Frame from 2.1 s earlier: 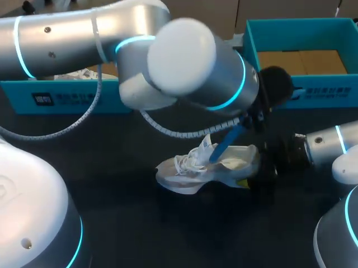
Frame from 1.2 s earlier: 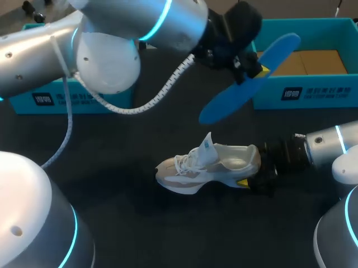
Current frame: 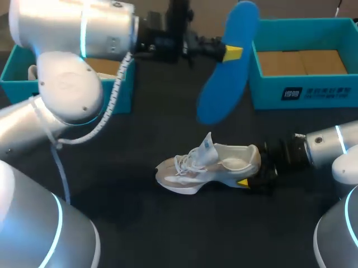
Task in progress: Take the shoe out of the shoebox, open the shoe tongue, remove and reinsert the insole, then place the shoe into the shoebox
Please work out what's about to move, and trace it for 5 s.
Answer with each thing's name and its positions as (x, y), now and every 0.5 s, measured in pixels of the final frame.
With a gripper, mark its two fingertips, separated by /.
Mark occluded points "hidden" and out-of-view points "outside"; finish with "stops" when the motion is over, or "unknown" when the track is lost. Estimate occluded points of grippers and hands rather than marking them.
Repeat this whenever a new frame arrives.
blue and black insole: (228, 66) (219, 66) (214, 67) (227, 75) (232, 92) (230, 111) (232, 113) (234, 115) stops
robot's left gripper: (240, 52)/(241, 53) (220, 50)/(220, 51) (220, 52)/(220, 53) (234, 53)/(234, 54) (240, 66)/(240, 66) (239, 83)/(239, 82) (242, 88)/(243, 88) stops

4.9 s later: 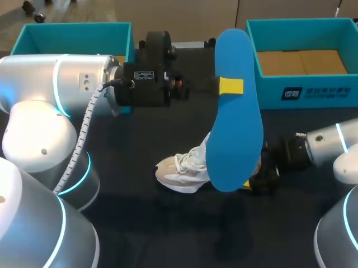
robot's right gripper: (239, 184)/(237, 160) (245, 181)/(243, 156) (246, 176)/(245, 151) (247, 174)/(247, 148) (246, 169)/(246, 143) (240, 168)/(242, 142) (237, 166)/(241, 140) (241, 168)/(243, 142) (238, 166)/(238, 140) (237, 168)/(237, 143) (236, 167)/(236, 143)

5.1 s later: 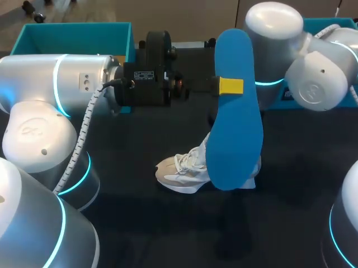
white and beige sneaker: (208, 167) (208, 167) (208, 167) (208, 167) (208, 156) (206, 144) (204, 140) (204, 141) (205, 135) (198, 141) (192, 147)
robot's right gripper: (235, 165)/(235, 140) (232, 159)/(231, 135) (229, 158)/(229, 146) (229, 158)/(229, 157) (233, 153)/(233, 153) (228, 149)/(229, 148) (223, 152)/(224, 152) (223, 152)/(224, 152) (218, 153)/(219, 153) (212, 159)/(213, 159) (205, 162)/(206, 163)

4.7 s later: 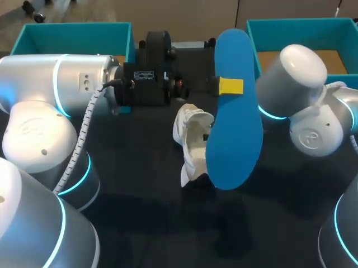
white and beige sneaker: (196, 143) (189, 149) (187, 152) stops
blue and black insole: (235, 114) (235, 114) (235, 114) (235, 114) (235, 114) (235, 114) (235, 114) (235, 114) (234, 113) (232, 111) (218, 109)
robot's left gripper: (243, 87)/(243, 86) (243, 87)/(243, 86) (243, 87)/(243, 86) (243, 87)/(243, 86) (243, 87)/(243, 86) (243, 87)/(243, 86) (243, 87)/(243, 86) (243, 87)/(243, 86) (243, 87)/(243, 86) (244, 89)/(244, 89) (228, 107)/(228, 108)
robot's right gripper: (210, 160)/(211, 160) (203, 166)/(204, 166) (198, 169)/(201, 170) (183, 152)/(206, 158) (193, 139)/(215, 146) (196, 132)/(214, 142) (208, 117)/(218, 130) (219, 101)/(224, 119) (223, 95)/(226, 115) stops

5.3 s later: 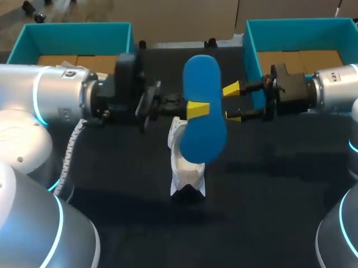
blue and black insole: (204, 110) (180, 102) (179, 104) (178, 107) (177, 110) (174, 110) (174, 111) (178, 115) (185, 121) (193, 123) (200, 120)
robot's left gripper: (209, 106)/(209, 107) (185, 100)/(185, 102) (182, 99)/(181, 101) (182, 102)/(182, 104) (181, 111)/(180, 113) (176, 118)/(176, 120) (176, 122)/(176, 123) (176, 133)/(176, 134) (185, 136)/(185, 136) (198, 134)/(198, 134) (207, 129)/(207, 130)
robot's right gripper: (223, 95)/(226, 115) (223, 95)/(226, 115) (223, 95)/(226, 115) (223, 95)/(226, 115) (223, 95)/(226, 115) (223, 95)/(226, 115) (223, 95)/(226, 115) (223, 95)/(226, 115) (222, 95)/(225, 115) (212, 94)/(212, 115) (206, 97)/(206, 112)

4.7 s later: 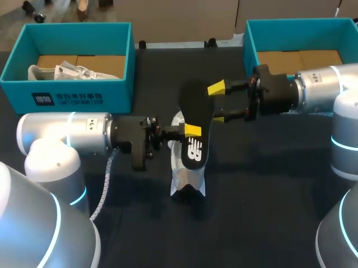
blue and black insole: (196, 122) (203, 119) (205, 118) (206, 118) (208, 120) (210, 125) (211, 128) (209, 129) (207, 131) (207, 134) (206, 136)
robot's left gripper: (201, 133)/(201, 133) (209, 128)/(209, 129) (211, 129)/(211, 130) (210, 123)/(210, 134) (199, 112)/(195, 130) (196, 106)/(189, 126) (190, 100)/(178, 121) (190, 90)/(172, 114) (206, 90)/(180, 112) (211, 94)/(179, 111) (213, 99)/(177, 109)
robot's right gripper: (208, 94)/(209, 115) (205, 100)/(205, 110) (205, 104)/(205, 105) (205, 104)/(206, 105) (211, 109)/(211, 110) (211, 113)/(211, 114) (210, 116)/(210, 117) (209, 117)/(209, 118) (208, 119)/(208, 120) (208, 122)/(208, 123) (206, 124)/(206, 124)

